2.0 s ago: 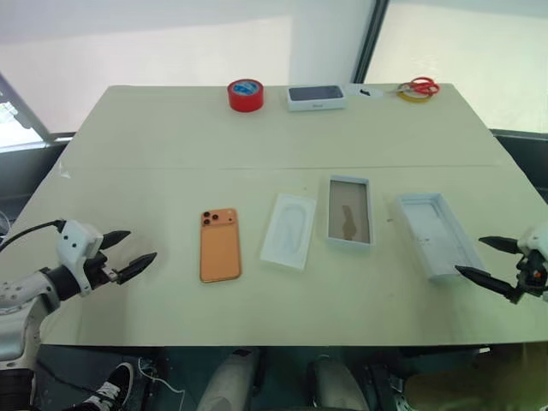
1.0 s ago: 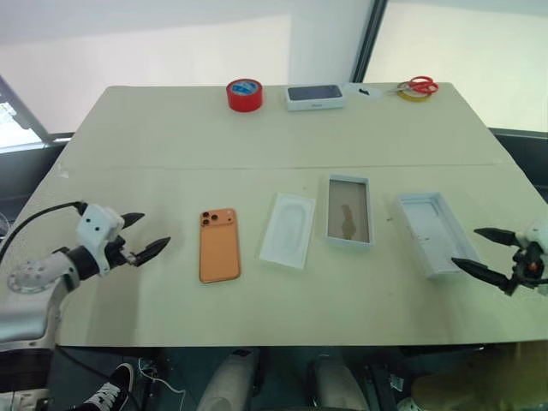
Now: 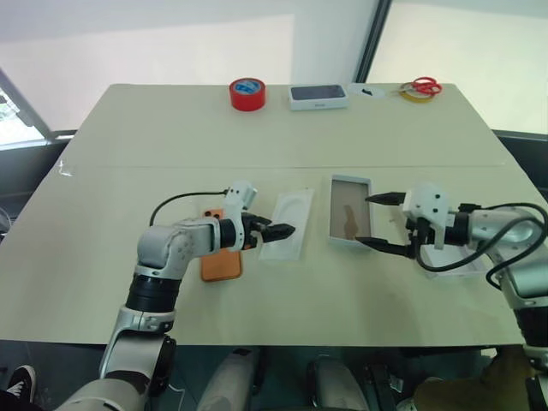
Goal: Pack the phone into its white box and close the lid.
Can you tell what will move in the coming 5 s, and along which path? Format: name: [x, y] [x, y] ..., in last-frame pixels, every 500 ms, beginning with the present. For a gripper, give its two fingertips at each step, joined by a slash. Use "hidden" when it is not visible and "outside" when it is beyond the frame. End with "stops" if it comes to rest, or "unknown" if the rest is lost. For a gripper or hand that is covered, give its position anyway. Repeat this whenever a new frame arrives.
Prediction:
white molded insert tray: [287, 225] [290, 230] [291, 230] [299, 229] [280, 202] [287, 168] [292, 188] [309, 200] [313, 208] [309, 210] [310, 215]
white box base with brown interior: [352, 212] [352, 212] [352, 212] [348, 212] [351, 213] [319, 217] [313, 218] [313, 218] [313, 218] stops
left gripper: [272, 222]/[295, 229] [283, 223]/[289, 223] [285, 225]/[290, 224] [283, 225]/[286, 224] [264, 202]/[266, 200] [268, 172]/[271, 170] [274, 190]/[277, 188] [291, 199]/[295, 199] [299, 200]/[302, 199] [268, 190]/[276, 191] [236, 184]/[246, 190]
right gripper: [364, 199]/[354, 237] [367, 202]/[356, 240] [366, 199]/[353, 237] [347, 214]/[339, 253] [337, 237]/[335, 252] [308, 244]/[306, 249] [333, 223]/[327, 261] [367, 215]/[355, 249] [369, 217]/[355, 251] [337, 203]/[325, 231] [314, 220]/[308, 234]

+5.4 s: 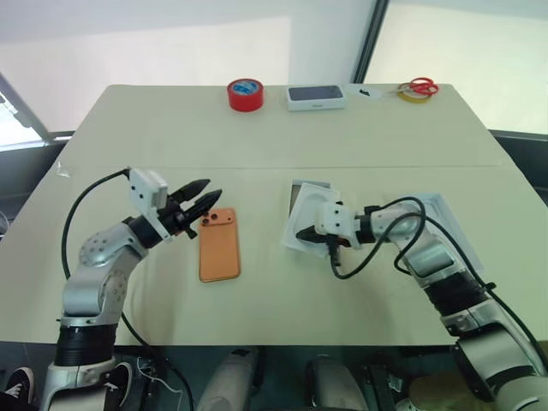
white molded insert tray: [310, 219] [308, 216] [305, 213] [303, 212] [302, 212] [301, 212] [304, 213] [307, 214] [307, 214] [306, 213] [302, 213]
left gripper: [211, 180]/[223, 189] [212, 177]/[224, 187] [213, 177]/[225, 187] [207, 196]/[217, 202] [196, 227]/[202, 227] [188, 249]/[193, 246] [198, 246]/[208, 239] [207, 242]/[222, 233] [211, 242]/[224, 234] [221, 244]/[238, 235] [224, 246]/[232, 240]
right gripper: [296, 234]/[295, 236] [294, 219]/[294, 222] [292, 206]/[292, 210] [278, 210]/[278, 213] [253, 222]/[252, 225] [234, 235]/[233, 239] [237, 236]/[237, 240] [241, 237]/[241, 241] stops

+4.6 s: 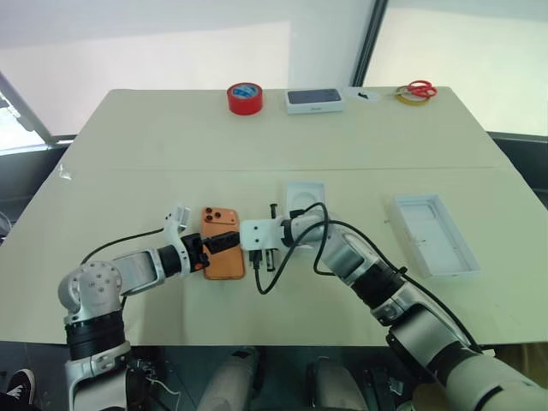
white molded insert tray: [306, 213] [301, 213] [305, 212] [304, 213] [302, 213] [296, 214] [274, 219] [272, 223] stops
white box base with brown interior: [306, 216] [301, 216] [305, 216] [304, 216] [302, 216] [296, 216] [274, 223] stops
orange phone: [223, 243] [221, 241] [215, 229] [223, 228] [222, 225] [225, 222] [240, 210] [255, 215] [269, 219] [270, 221] [271, 223]
left gripper: [223, 245]/[241, 235] [224, 246]/[230, 241] [220, 232]/[225, 229] [227, 232]/[232, 229] [227, 229]/[232, 226] [230, 227]/[235, 224] [246, 214]/[251, 211] [259, 219]/[265, 215] [273, 219]/[280, 215] [264, 223]/[274, 218] [228, 220]/[236, 218]
right gripper: [242, 237]/[242, 241] [241, 238]/[241, 241] [265, 221]/[265, 245] [295, 242]/[296, 255] [301, 241]/[301, 248] [299, 244]/[299, 250] [275, 253]/[273, 258] [282, 227]/[279, 265] [312, 211]/[307, 246] [314, 208]/[308, 242] [315, 208]/[309, 231]

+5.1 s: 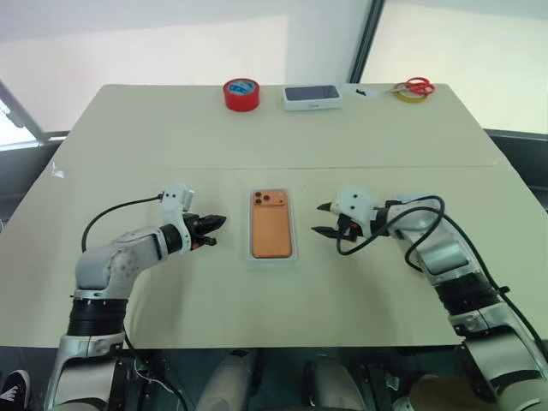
white molded insert tray: [272, 223] [282, 223] [330, 229] [345, 230] [342, 229] [337, 227] [335, 226] [333, 225] stops
white box base with brown interior: [272, 226] [282, 226] [330, 232] [345, 233] [343, 231] [338, 230] [335, 229] [333, 228] stops
orange phone: [271, 223] [281, 223] [330, 229] [344, 230] [342, 229] [337, 227] [334, 226] stops
white box lid with orange phone picture: [435, 235] [445, 241] [454, 246] [450, 244] [446, 241] [441, 237] [439, 235] [436, 232] [401, 204] [328, 164] [280, 214]
left gripper: [220, 219]/[227, 218] [255, 225]/[258, 227] [303, 230]/[305, 231] [316, 230]/[319, 232] [296, 220]/[303, 232] [254, 208]/[266, 239] [240, 213]/[247, 251] [241, 216]/[249, 255] [243, 214]/[249, 237] [248, 215]/[251, 217] [259, 217]/[262, 219]
right gripper: [316, 208]/[310, 228] [308, 229]/[307, 232] [358, 238]/[357, 241] [378, 242]/[377, 244] [383, 233]/[380, 234] [399, 234]/[394, 233] [406, 244]/[400, 246] [406, 241]/[398, 245] [381, 214]/[378, 216] [317, 179]/[315, 179] [276, 223]/[273, 223]

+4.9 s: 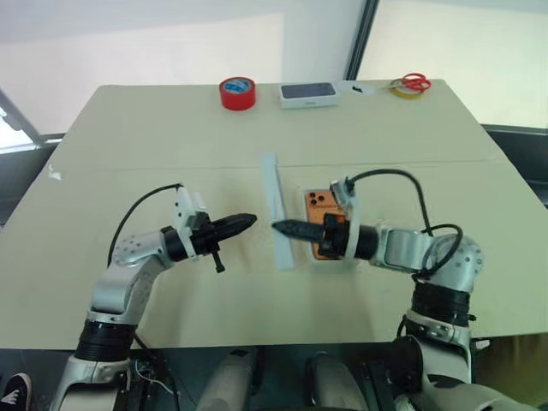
white box base with brown interior: [330, 228] [332, 228] [334, 228] [331, 228] [340, 229] [341, 229] [342, 229] [342, 229] [343, 229] [342, 229] [335, 230]
white box lid with orange phone picture: [278, 212] [289, 220] [312, 214] [320, 223] [330, 225] [334, 224] [337, 224] [340, 224] [341, 225] [342, 227] [335, 229]
left gripper: [255, 216]/[258, 218] [277, 222]/[278, 223] [301, 218]/[304, 221] [298, 229]/[301, 231] [301, 228]/[302, 230] [305, 227]/[307, 229] [310, 225]/[312, 227] [311, 224]/[314, 226] [316, 218]/[318, 220] [329, 198]/[332, 202] [320, 215]/[324, 221]
right gripper: [274, 224]/[271, 225] [283, 217]/[279, 217] [309, 213]/[305, 213] [366, 205]/[355, 211] [352, 214]/[351, 218] [357, 214]/[356, 218] [361, 214]/[361, 218] [364, 214]/[364, 218] [362, 215]/[362, 218] [360, 200]/[359, 203] [349, 221]/[345, 227]

